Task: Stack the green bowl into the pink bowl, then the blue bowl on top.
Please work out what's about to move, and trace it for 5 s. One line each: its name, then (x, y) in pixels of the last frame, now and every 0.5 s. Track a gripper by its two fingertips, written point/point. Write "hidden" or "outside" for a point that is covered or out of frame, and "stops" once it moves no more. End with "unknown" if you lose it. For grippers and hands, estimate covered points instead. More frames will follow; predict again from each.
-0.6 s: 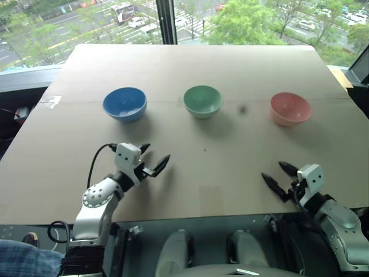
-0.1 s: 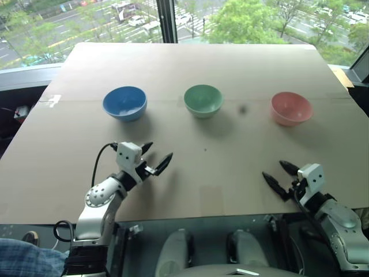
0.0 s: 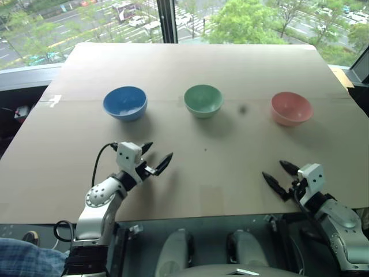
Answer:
pink bowl: (291, 109) (292, 109) (293, 109) (293, 108) (281, 111) (229, 132) (215, 142) (212, 144) (210, 146) (208, 147) (207, 149)
green bowl: (203, 102) (205, 101) (206, 100) (205, 101) (201, 101) (200, 100) (198, 101) (197, 101) (194, 101) (193, 101) (197, 97)
blue bowl: (125, 104) (126, 103) (127, 103) (126, 103) (123, 104) (121, 104) (119, 104) (117, 105) (114, 106) stops
left gripper: (153, 142)/(173, 152) (170, 139)/(188, 153) (185, 136)/(202, 155) (191, 136)/(205, 160) (184, 135)/(199, 158) (157, 132)/(173, 152) (135, 126)/(155, 144) (121, 119)/(143, 133) (109, 117)/(132, 129) (104, 122)/(128, 133) (109, 122)/(131, 134)
right gripper: (279, 160)/(262, 171) (285, 127)/(268, 142) (289, 102)/(274, 120) (284, 110)/(274, 124) (272, 118)/(266, 125) (226, 143)/(219, 152) (212, 136)/(204, 147) (207, 109)/(197, 124) (195, 97)/(187, 112) (184, 107)/(180, 118) (187, 108)/(181, 115)

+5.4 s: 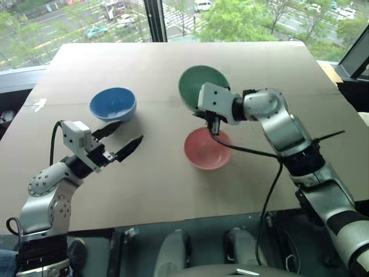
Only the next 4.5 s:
pink bowl: (208, 148) (209, 148) (214, 148) stops
green bowl: (204, 89) (209, 136) (214, 146) stops
blue bowl: (113, 106) (115, 105) (122, 103) (122, 103) (125, 103) (120, 99) (178, 78) (218, 110) (220, 131) (216, 145)
left gripper: (123, 121)/(144, 135) (135, 115)/(152, 130) (138, 103)/(157, 117) (133, 102)/(155, 115) (129, 106)/(148, 118) (132, 106)/(141, 111) (182, 92)/(191, 97) (210, 122)/(217, 134) (214, 124)/(218, 141) (218, 113)/(217, 136)
right gripper: (199, 106)/(193, 114) (200, 143)/(202, 156) (213, 117)/(209, 148) (283, 102)/(272, 132) (287, 106)/(276, 138) (285, 109)/(273, 141) (285, 110)/(274, 142) (284, 113)/(272, 145) (284, 116)/(272, 146) (285, 119)/(272, 148)

